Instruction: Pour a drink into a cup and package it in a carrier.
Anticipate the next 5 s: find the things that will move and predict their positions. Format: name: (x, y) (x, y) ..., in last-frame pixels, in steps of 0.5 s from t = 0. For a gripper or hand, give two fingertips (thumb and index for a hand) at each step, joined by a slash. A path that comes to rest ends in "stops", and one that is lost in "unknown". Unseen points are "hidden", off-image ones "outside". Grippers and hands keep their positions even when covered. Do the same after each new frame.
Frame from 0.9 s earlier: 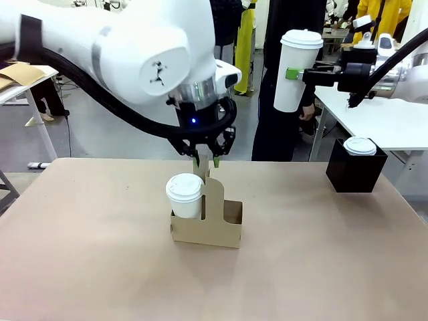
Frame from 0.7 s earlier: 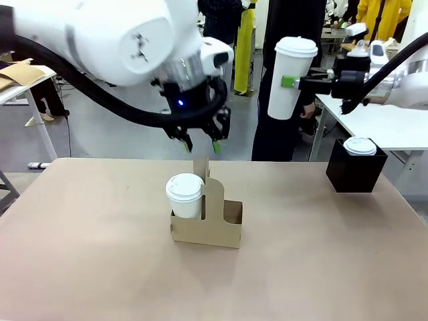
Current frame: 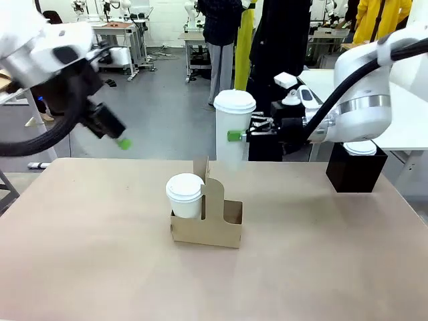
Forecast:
white lidded paper cup: (233, 129) (235, 130) (230, 145) (230, 162) (235, 178) (235, 190) (233, 201) (231, 208) stops
hand on the left: outside (265, 108)/(261, 112) (221, 115)/(217, 118) (192, 118)/(189, 120) (196, 123)/(194, 126) (199, 142)/(196, 145) (177, 159)/(173, 163) (169, 161)/(165, 166) (181, 160)/(176, 164) (192, 159)/(187, 163) (197, 158)/(192, 162)
hand on the right: outside outside (261, 114)/(263, 117) (255, 121)/(258, 124) (250, 135)/(252, 139) (266, 140)/(264, 144) (254, 145)/(253, 149) (255, 151)/(252, 156) (261, 155)/(261, 159) (268, 158)/(270, 162) (271, 158)/(274, 162)
robot's left gripper: (130, 145)/(108, 134) (131, 146)/(109, 134) (114, 163)/(100, 147) (106, 164)/(95, 147) stops
robot's right gripper: (226, 124)/(230, 133) (226, 126)/(230, 136) (223, 138)/(228, 151) (220, 158)/(227, 171) (223, 171)/(233, 185) (222, 183)/(232, 197) (221, 195)/(230, 211) (220, 202)/(229, 221) (234, 199)/(243, 220) (277, 201)/(284, 219) (307, 199)/(311, 214)

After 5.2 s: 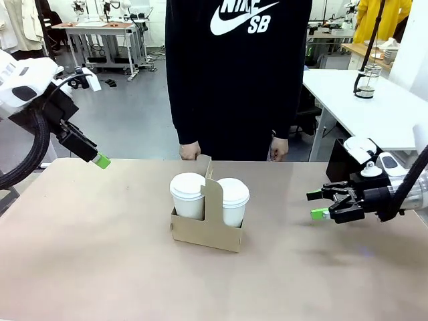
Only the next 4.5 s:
white lidded paper cup: (230, 210) (230, 210) (230, 208) (231, 207) (284, 158) (337, 109) (370, 89) (391, 88) stops
white lidded paper cup: (189, 203) (189, 203) (189, 202) (188, 202) (250, 154) (312, 106) (349, 87) (371, 88) stops
brown cardboard cup carrier: (207, 211) (207, 211) (207, 210) (207, 209) (265, 160) (323, 111) (359, 90) (381, 88) stops
hand on the left: (199, 157)/(194, 161) (218, 140)/(214, 143) (215, 155)/(209, 160) (211, 171)/(204, 177) (271, 125)/(265, 130) (331, 79)/(327, 83) (373, 61)/(368, 65) (402, 62)/(395, 66) (344, 105)/(336, 111) (301, 135)/(294, 138)
hand on the right: (272, 158)/(275, 161) (272, 157)/(273, 160) (266, 143)/(267, 146) (260, 130)/(261, 133) outside outside outside outside outside outside

